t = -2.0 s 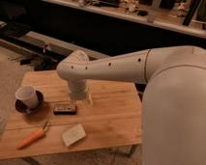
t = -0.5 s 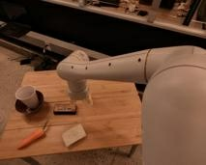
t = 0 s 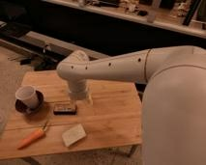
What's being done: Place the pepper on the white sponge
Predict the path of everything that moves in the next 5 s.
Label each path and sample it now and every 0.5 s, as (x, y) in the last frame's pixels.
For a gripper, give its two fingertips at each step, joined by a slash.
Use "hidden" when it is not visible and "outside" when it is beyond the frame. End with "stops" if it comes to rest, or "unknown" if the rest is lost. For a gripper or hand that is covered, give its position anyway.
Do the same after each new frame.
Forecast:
robot's right gripper: (72, 109)/(92, 106) (72, 109)/(92, 106) (70, 111)/(90, 108) (49, 124)/(72, 117) (34, 129)/(57, 122) (27, 125)/(49, 120) (26, 133)/(49, 127) stops

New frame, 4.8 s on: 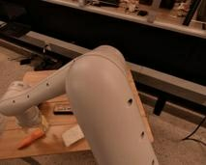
orange toy pepper: (33, 137) (33, 137) (33, 137) (33, 137) (35, 136) (36, 135) (37, 135) (37, 135) (40, 135) (37, 140) (37, 139)
robot's right gripper: (26, 134)/(48, 128) (26, 134)/(48, 128) (29, 132)/(50, 124) (30, 134)/(50, 123) (30, 135)/(50, 125) (33, 131)/(53, 123) (35, 130)/(55, 125) (37, 130)/(55, 125) (45, 128)/(49, 127) (46, 128)/(48, 127) (45, 126)/(47, 125)

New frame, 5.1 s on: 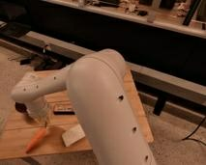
orange toy pepper: (38, 138) (46, 132) (55, 132) (63, 132) (68, 132) (71, 132) (71, 133) (74, 130) (75, 131) stops
robot's right gripper: (45, 124)/(47, 124) (53, 118)/(55, 118) (64, 118)/(65, 117) (71, 118)/(73, 118) (78, 120)/(79, 119) (82, 121)/(83, 121) (81, 121)/(83, 121) (85, 120)/(86, 119) (86, 122)/(88, 122) (80, 125)/(95, 122) (76, 126)/(99, 120)

